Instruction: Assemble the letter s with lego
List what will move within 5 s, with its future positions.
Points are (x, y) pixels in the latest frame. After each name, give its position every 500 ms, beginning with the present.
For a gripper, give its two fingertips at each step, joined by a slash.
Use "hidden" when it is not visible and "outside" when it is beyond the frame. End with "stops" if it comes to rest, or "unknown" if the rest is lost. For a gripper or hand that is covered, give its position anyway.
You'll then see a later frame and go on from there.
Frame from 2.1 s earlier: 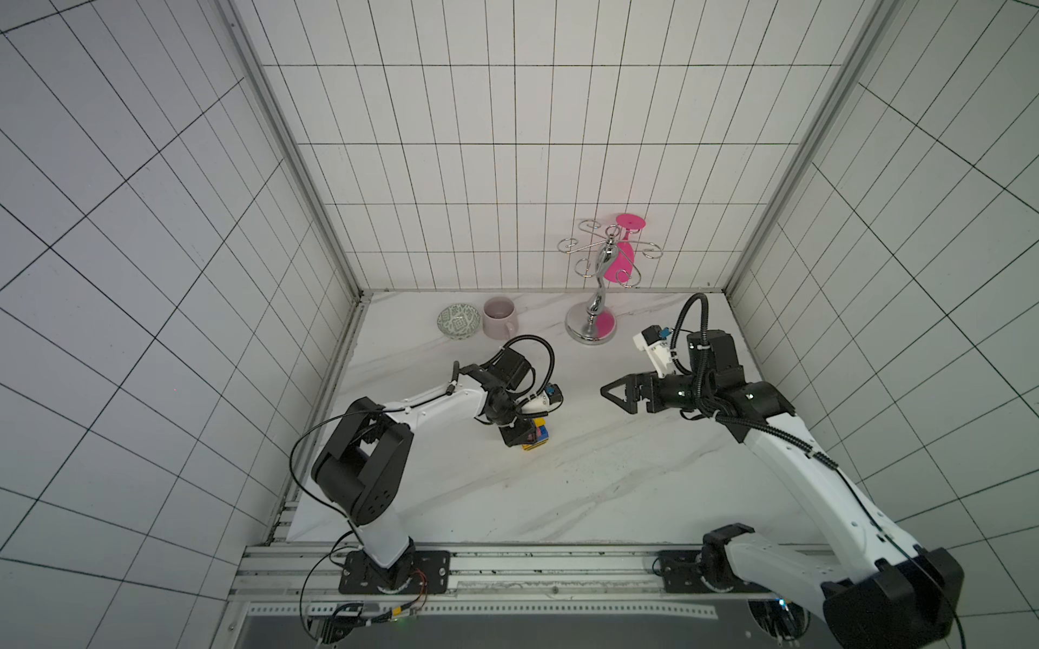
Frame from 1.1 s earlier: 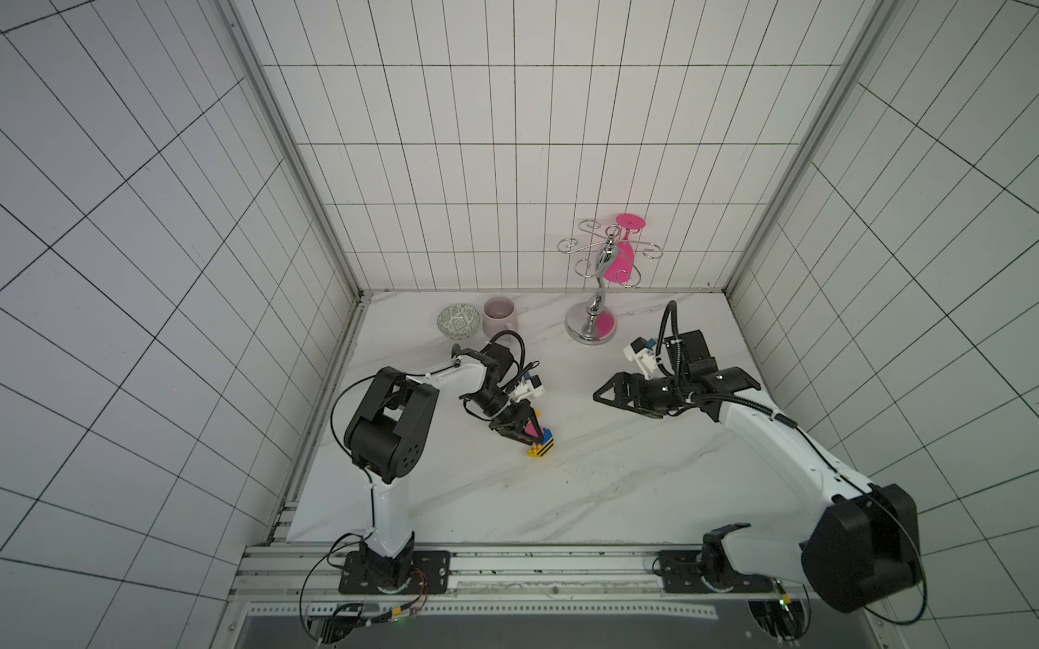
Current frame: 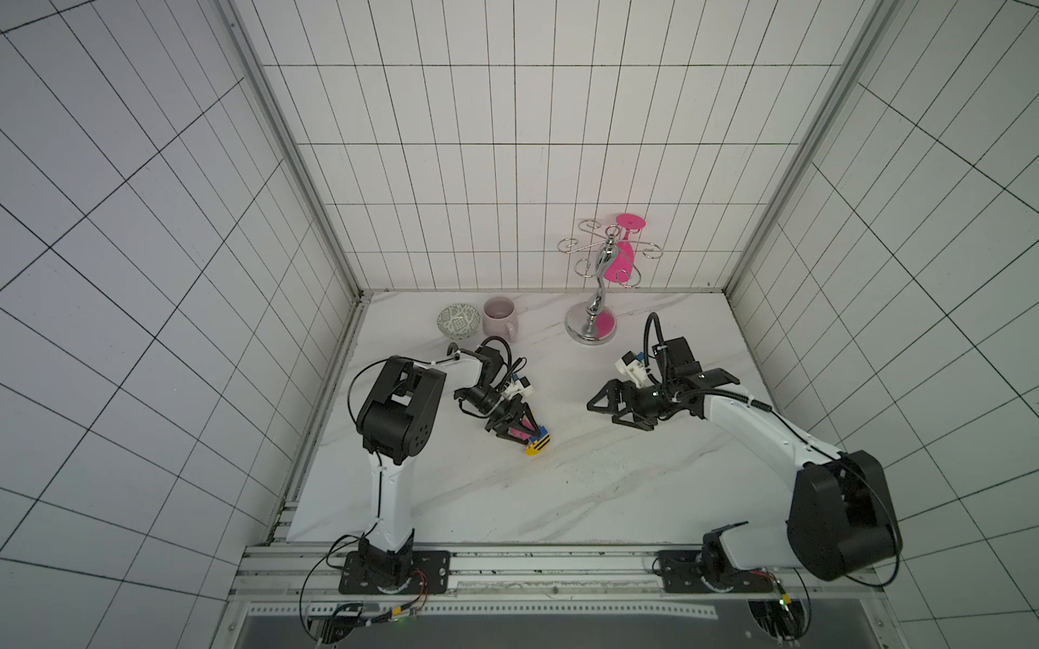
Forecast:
left gripper: (529, 443)/(539, 433) (528, 442)/(538, 432) (520, 438)/(535, 428) (514, 436)/(530, 426) (508, 436)/(524, 425) (502, 438)/(519, 427) (490, 436)/(508, 425) (443, 386)/(453, 359) (441, 399)/(442, 367) (443, 400)/(444, 369) (438, 393)/(435, 362)
right gripper: (612, 420)/(586, 406) (612, 420)/(588, 406) (612, 420)/(588, 406) (612, 420)/(588, 406) (612, 420)/(588, 406) (614, 420)/(588, 406) (617, 417)/(591, 404) (666, 394)/(661, 370) (659, 408)/(656, 381) stops

